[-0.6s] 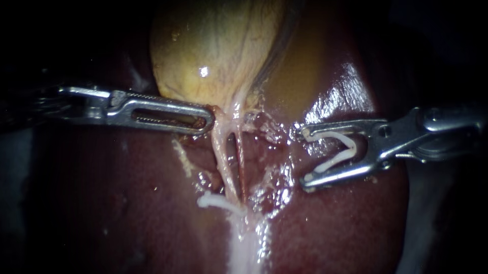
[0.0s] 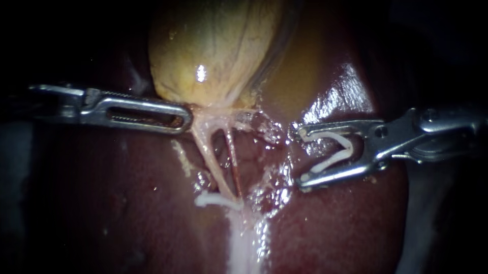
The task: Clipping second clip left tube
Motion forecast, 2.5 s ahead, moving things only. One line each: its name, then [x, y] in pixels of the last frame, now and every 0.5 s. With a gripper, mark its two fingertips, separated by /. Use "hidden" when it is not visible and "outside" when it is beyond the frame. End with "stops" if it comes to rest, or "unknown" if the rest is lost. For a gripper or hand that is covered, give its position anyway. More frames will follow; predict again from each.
white surgical clip: [329, 152] [316, 154] [263, 163] [234, 175] [216, 187] [210, 193]
left gripper: [191, 121]/[190, 115] [180, 114]/[178, 108] [184, 115]/[182, 110] [187, 116]/[185, 111] stops
right gripper: [299, 132]/[297, 183] [284, 134]/[283, 184] [236, 144]/[231, 193] [211, 156]/[203, 203] [193, 171]/[186, 211] [183, 186]/[180, 208]

